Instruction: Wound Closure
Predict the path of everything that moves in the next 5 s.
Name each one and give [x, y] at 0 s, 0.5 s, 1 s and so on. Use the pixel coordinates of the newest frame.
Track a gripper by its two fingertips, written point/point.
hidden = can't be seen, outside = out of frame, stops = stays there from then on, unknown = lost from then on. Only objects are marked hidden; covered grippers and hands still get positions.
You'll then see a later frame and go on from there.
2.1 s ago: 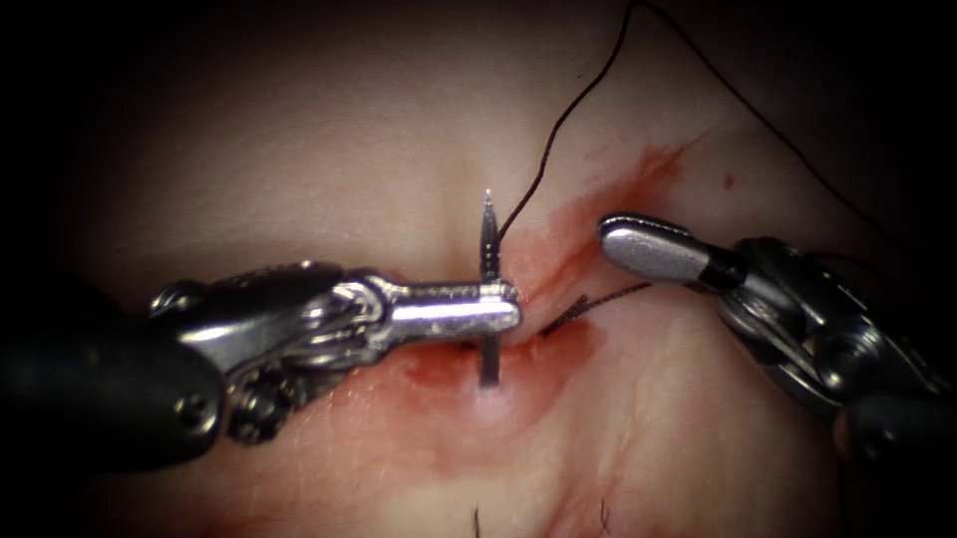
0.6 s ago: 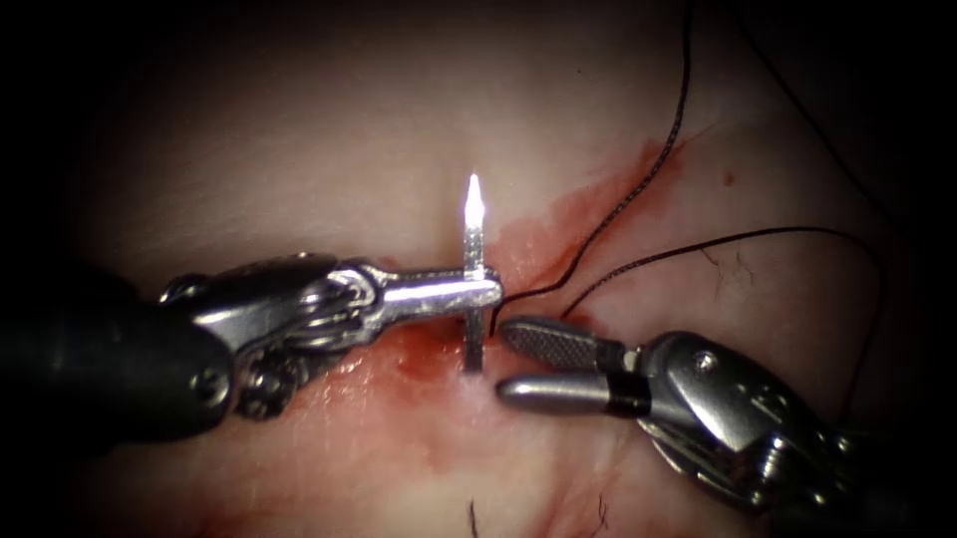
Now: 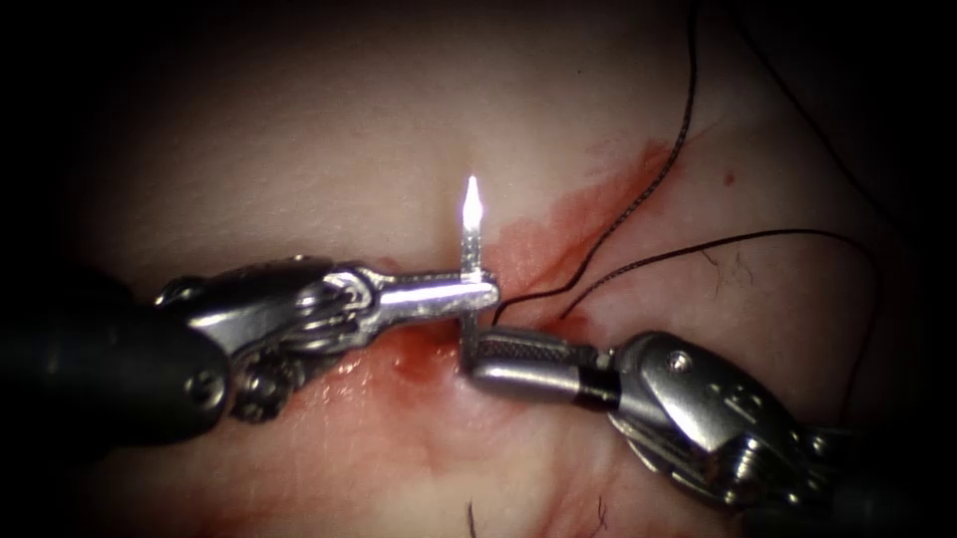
curved suture needle: [471, 279] [464, 273] [461, 262] [467, 258] [447, 262] [296, 202] [211, 197] [190, 243] [289, 370] [308, 395] [307, 395]
black suture thread: [703, 202] [706, 205] [712, 206] [715, 206] [673, 187] [635, 206] [617, 224] [607, 249] [616, 290] [625, 307] [628, 302]
left gripper: [496, 296]/[493, 279] [490, 281]/[484, 267] [487, 267]/[480, 252] [493, 262]/[487, 242] [475, 246]/[469, 231] [318, 119]/[318, 125] outside outside [319, 317]/[326, 319] [338, 355]/[348, 357] [338, 353]/[348, 354]
right gripper: [473, 372]/[477, 342] [479, 389]/[480, 370] [456, 410]/[457, 396] [452, 402]/[457, 394] [456, 373]/[461, 364] [455, 366]/[459, 356] [478, 359]/[482, 333] [513, 316]/[516, 280] [532, 247]/[535, 234] [490, 336]/[493, 324] [472, 389]/[472, 377]

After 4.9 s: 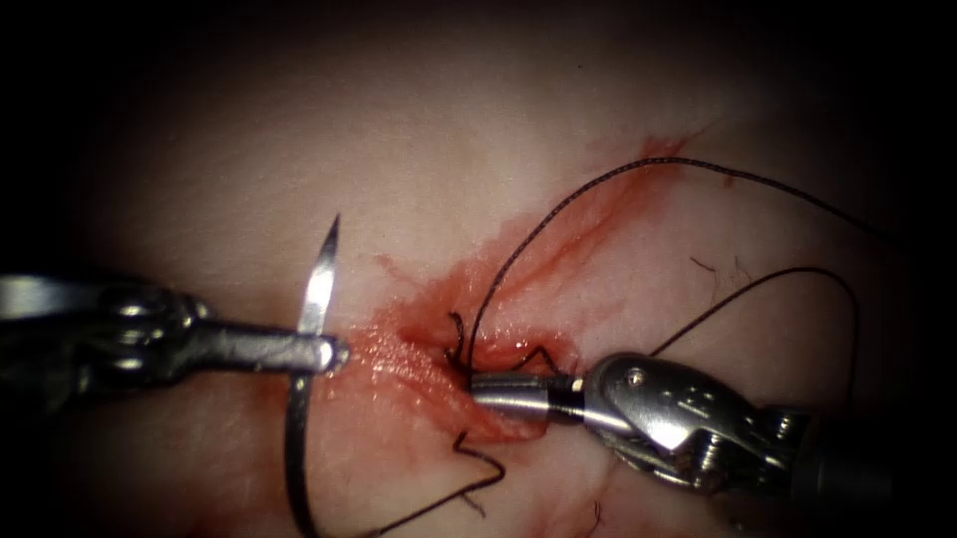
curved suture needle: [307, 395] [307, 396] [311, 400] [313, 404] [315, 407] [318, 410] [318, 411] [319, 413] [320, 414] [320, 414] [278, 396]
left gripper: [338, 353]/[348, 354] [338, 356]/[348, 356] [343, 362]/[354, 362] [346, 367]/[357, 367] [350, 372]/[359, 371] [352, 375]/[362, 374] [353, 377]/[363, 375] [353, 378]/[363, 378] [353, 380]/[363, 380] [353, 381]/[363, 381] [313, 362]/[325, 362]
right gripper: [471, 393]/[471, 381] [476, 374]/[477, 362] [470, 380]/[467, 350] [473, 383]/[473, 341] [471, 367]/[469, 326] [458, 341]/[458, 319] [462, 297]/[467, 285] [454, 306]/[455, 292] [450, 315]/[447, 297] [481, 273]/[478, 236] [541, 303]/[564, 197]

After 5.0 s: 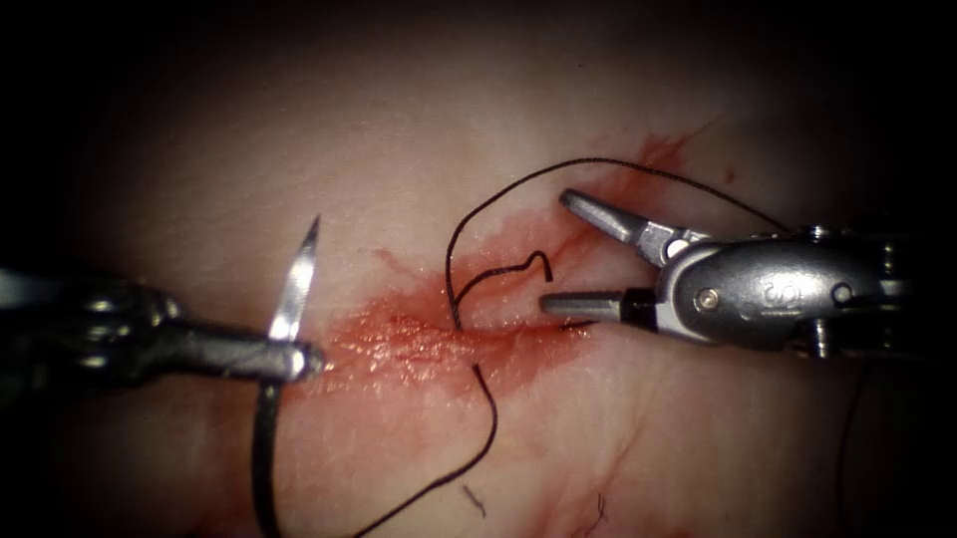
curved suture needle: [278, 396] [224, 329] [240, 342] [246, 346] [254, 356] [265, 367] [273, 375] [267, 379] [270, 382] [274, 384] [278, 387]
black suture thread: [613, 299] [601, 293] [604, 293] [605, 294] [609, 301] [614, 312] [618, 330] stops
left gripper: [313, 362]/[325, 362] [242, 278]/[257, 276] [259, 292]/[273, 291] [267, 297]/[280, 295] [276, 311]/[290, 307] [286, 322]/[299, 318] [286, 328]/[301, 322] [280, 333]/[295, 327] [284, 338]/[298, 332] [289, 343]/[304, 336] [293, 347]/[308, 340]
right gripper: [541, 303]/[564, 197] [559, 438]/[583, 342] [529, 384]/[541, 351] [497, 404]/[508, 385] [501, 449]/[508, 436] [504, 496]/[509, 487] [530, 533]/[521, 501] [596, 482]/[562, 456] [581, 399]/[556, 448] [509, 375]/[493, 428] [476, 356]/[469, 380]

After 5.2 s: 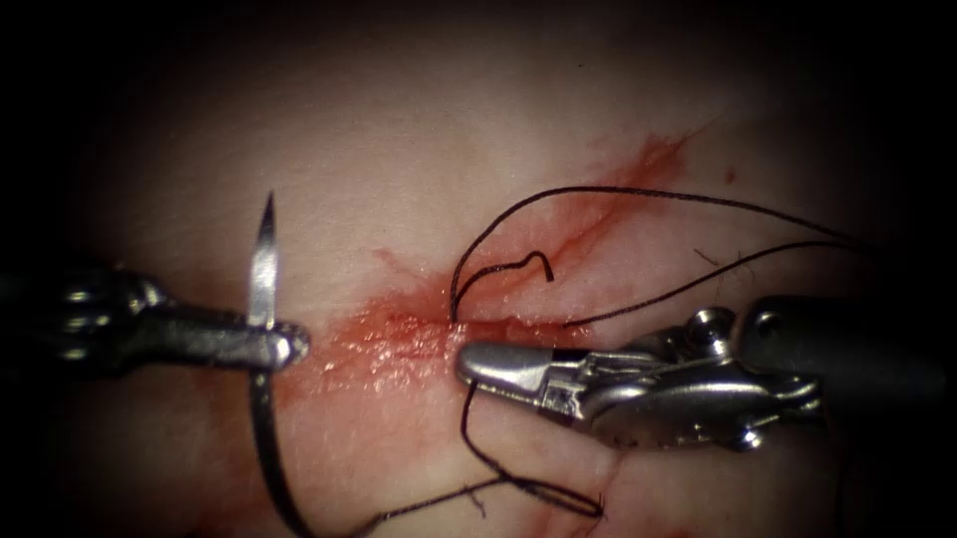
curved suture needle: [280, 389] [272, 387] [269, 386] [323, 393] [317, 424] [329, 505] [347, 511] [344, 510] stops
black suture thread: [613, 332] [637, 344] [670, 332] [680, 254] [659, 247] [664, 262] [664, 262] [664, 263] [664, 264] [664, 278] [665, 295]
left gripper: [295, 350]/[309, 342] [287, 347]/[302, 342] [283, 345]/[296, 339] [292, 341]/[305, 332] [296, 386]/[309, 375] [345, 536]/[360, 523] [365, 536]/[380, 528] stops
right gripper: [459, 359]/[458, 368] [634, 403]/[631, 409] [863, 414]/[861, 420] outside outside [653, 402]/[658, 347] [607, 333]/[634, 215] [598, 324]/[616, 255] [589, 316]/[597, 294] outside outside

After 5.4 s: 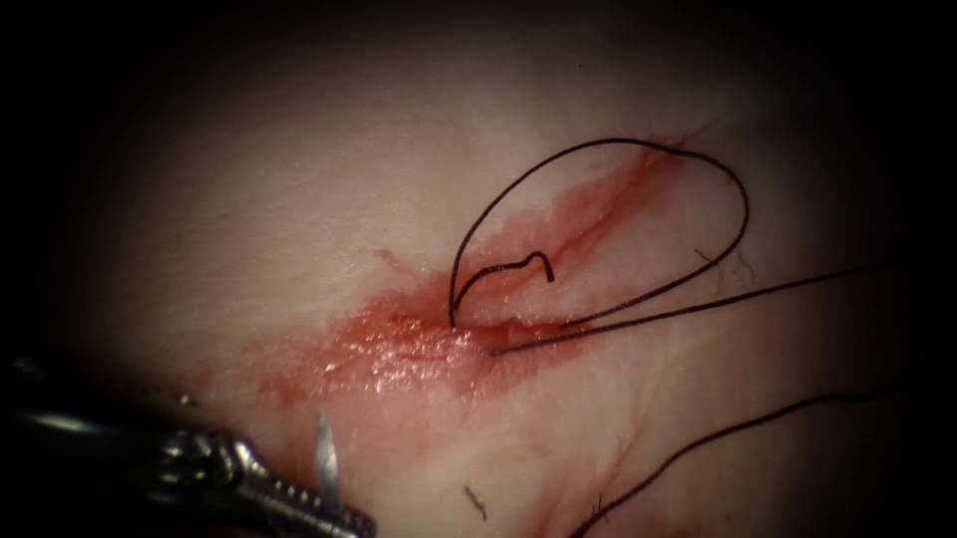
black suture thread: [665, 308] [664, 310] [662, 312] [659, 313] [654, 317] [665, 346] [674, 361] [679, 374] [682, 382] stops
right gripper: outside outside outside [566, 370]/[576, 332] [641, 330]/[649, 317] outside outside outside outside [748, 214]/[755, 197] [604, 254]/[609, 240]

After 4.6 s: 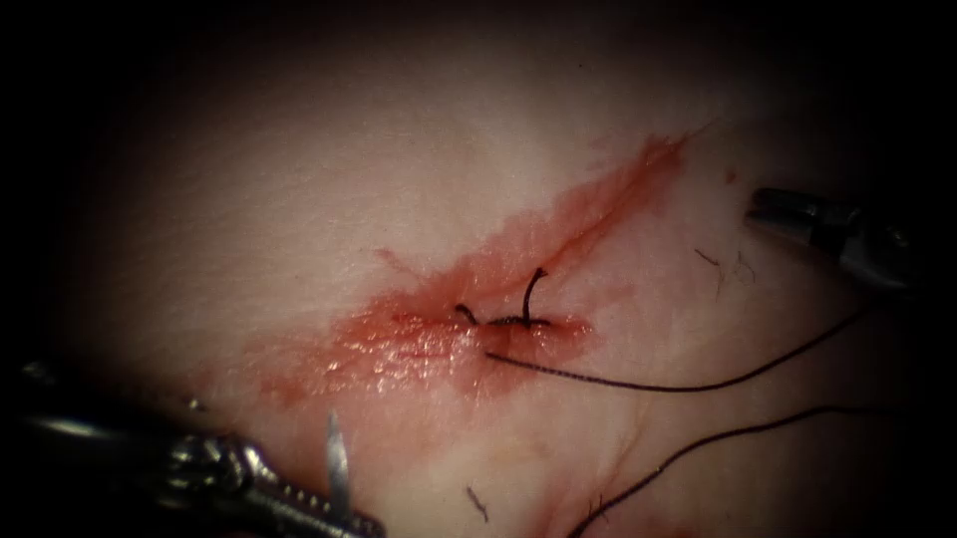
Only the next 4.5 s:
right gripper: [748, 214]/[755, 197] [568, 265]/[573, 251] [470, 321]/[472, 305] [466, 306]/[469, 292] [491, 288]/[496, 274] [516, 269]/[523, 256] [551, 282]/[556, 263] [535, 407]/[546, 352] [551, 390]/[583, 300] [598, 353]/[612, 318]

